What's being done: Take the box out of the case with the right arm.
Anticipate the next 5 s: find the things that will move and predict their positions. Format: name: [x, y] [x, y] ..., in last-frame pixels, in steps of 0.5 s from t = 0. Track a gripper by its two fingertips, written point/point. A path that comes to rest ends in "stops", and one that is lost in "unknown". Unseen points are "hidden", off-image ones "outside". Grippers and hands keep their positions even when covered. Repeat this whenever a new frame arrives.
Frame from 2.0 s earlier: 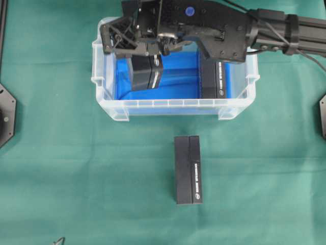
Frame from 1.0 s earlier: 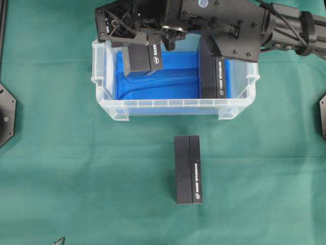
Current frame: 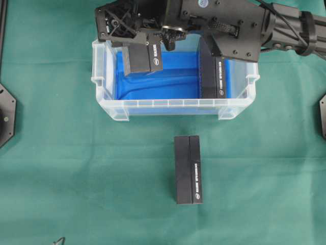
black RealSense box: [142, 35] [142, 37] [141, 49] [142, 87] [145, 139] [145, 152] [145, 152] [144, 159] [143, 169] [143, 173] [142, 172]
robot's right gripper: [120, 24]/[153, 26] [120, 25]/[153, 27] [121, 37]/[154, 39] [121, 75]/[155, 77] [129, 136]/[164, 138] [129, 139]/[165, 140] [129, 139]/[165, 140] [126, 147]/[159, 149] [128, 159]/[157, 161] [129, 167]/[155, 170] [126, 167]/[159, 170]

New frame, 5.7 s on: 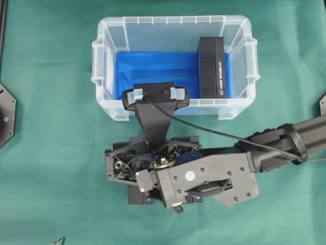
robot's right gripper: [128, 149]/[167, 151] [152, 147]/[191, 145] [227, 132]/[267, 132] [276, 131]/[313, 132] [273, 86]/[310, 86] [271, 47]/[308, 48] [252, 51]/[287, 52] [204, 51]/[239, 50] [201, 55]/[236, 53] stops

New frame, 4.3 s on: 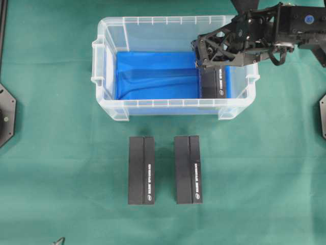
robot's right gripper: [201, 55]/[236, 53] [201, 55]/[236, 53] [201, 55]/[236, 53] [201, 55]/[236, 53] [200, 56]/[236, 54] [198, 61]/[233, 58] [196, 67]/[229, 63] [192, 71]/[224, 68] [191, 70]/[222, 68] [196, 70]/[221, 68] [199, 64]/[224, 63]

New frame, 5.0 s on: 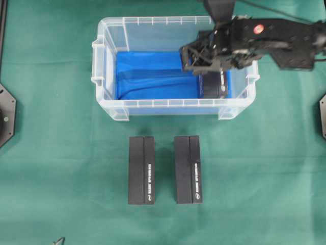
black RealSense box: [212, 64] [217, 57] [222, 50] [226, 44] [226, 45] [226, 45] [226, 48] [229, 72] [241, 142] [249, 162] [242, 169]
robot's right gripper: [199, 63]/[225, 62] [209, 36]/[240, 36] [211, 27]/[244, 26] [212, 26]/[245, 25] [212, 26]/[245, 25] [212, 27]/[245, 26] [212, 27]/[245, 26] [213, 65]/[247, 61] [227, 134]/[261, 129] [238, 158]/[273, 153] [236, 158]/[271, 154]

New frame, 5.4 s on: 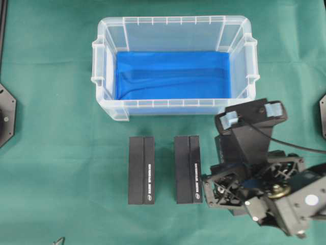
robot's right gripper: [225, 168]/[257, 165] [222, 171]/[249, 171] [221, 173]/[249, 173] [217, 170]/[252, 171] [228, 148]/[268, 150] [233, 131]/[276, 132] [264, 128]/[306, 127] [294, 122]/outside [289, 113]/outside [277, 74]/[316, 72] [278, 50]/[316, 48]

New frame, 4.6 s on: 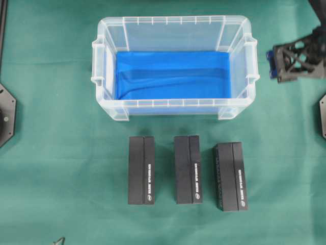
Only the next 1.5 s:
robot's right gripper: [276, 66]/[315, 65] [278, 50]/[316, 49] stops

